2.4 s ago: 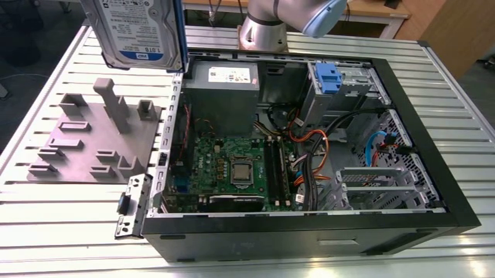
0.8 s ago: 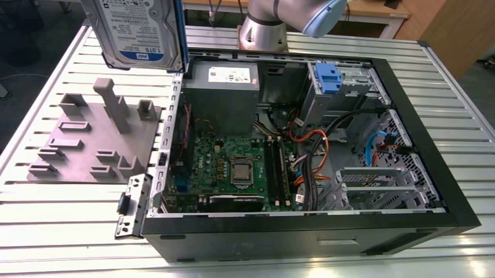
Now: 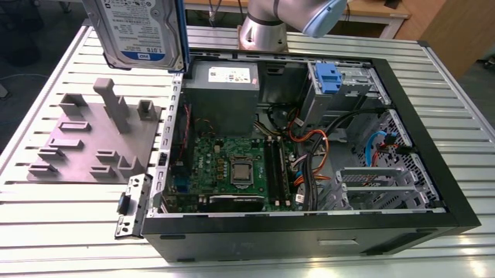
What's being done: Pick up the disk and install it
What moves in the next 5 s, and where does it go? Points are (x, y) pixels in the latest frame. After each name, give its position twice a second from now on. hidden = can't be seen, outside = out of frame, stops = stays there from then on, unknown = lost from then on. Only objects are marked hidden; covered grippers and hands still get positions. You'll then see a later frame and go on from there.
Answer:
hard disk in blue caddy: (138, 29) (139, 29) (140, 29) (142, 29) (145, 30) (148, 30) (151, 30) (155, 30) (159, 30) stops

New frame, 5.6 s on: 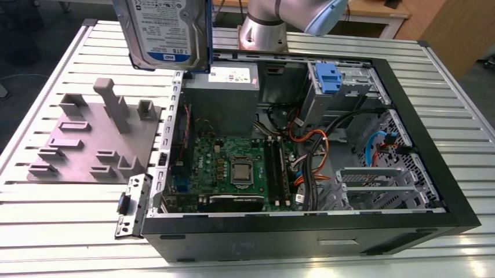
hard disk in blue caddy: (165, 30) (165, 30) (166, 30) (166, 30) (167, 30) (168, 30) (170, 30) (172, 30) stops

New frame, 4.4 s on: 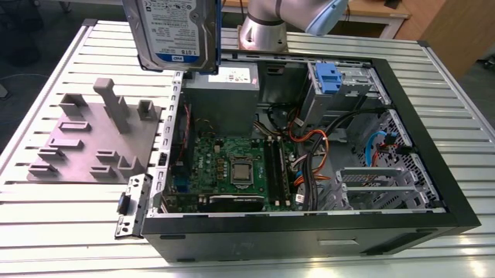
hard disk in blue caddy: (174, 31) (175, 31) (176, 31) (176, 32) (177, 32) (180, 32) (185, 32) (188, 32) (191, 32) (194, 32) (197, 32)

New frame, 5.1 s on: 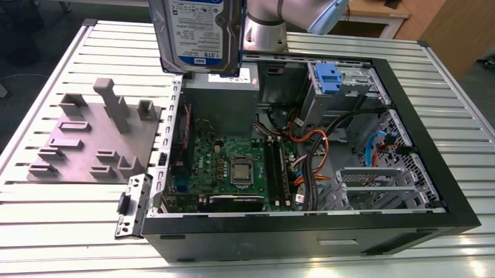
hard disk in blue caddy: (198, 32) (202, 33) (206, 33) (208, 33) (209, 33) (210, 33) (211, 33) (211, 33) (214, 33) (218, 33) (220, 33)

